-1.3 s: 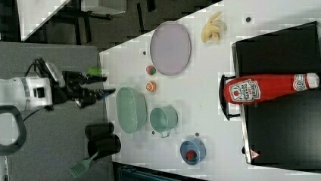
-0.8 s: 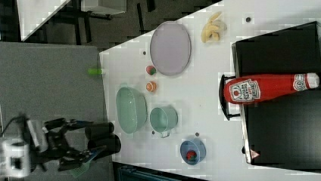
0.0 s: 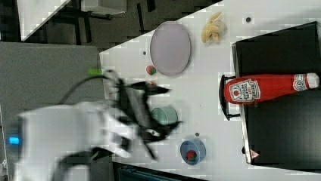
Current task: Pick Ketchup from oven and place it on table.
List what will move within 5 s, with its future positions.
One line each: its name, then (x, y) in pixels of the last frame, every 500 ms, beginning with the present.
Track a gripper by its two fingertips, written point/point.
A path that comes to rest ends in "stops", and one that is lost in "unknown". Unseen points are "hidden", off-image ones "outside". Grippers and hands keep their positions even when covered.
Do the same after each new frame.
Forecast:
red plush ketchup bottle: (268, 88) (268, 88) (267, 90) (266, 93) (265, 88) (228, 80) (189, 77) (143, 85) (137, 91) (175, 94) (198, 101)
black robot gripper: (170, 90)/(182, 122) (212, 80)/(221, 114) (240, 74)/(245, 108) (245, 73)/(247, 104) (240, 72)/(243, 99) (203, 65)/(209, 93) (166, 65)/(174, 90) (127, 82)/(136, 98) (125, 91)/(135, 103) (163, 94)/(171, 106) (184, 97)/(193, 110)

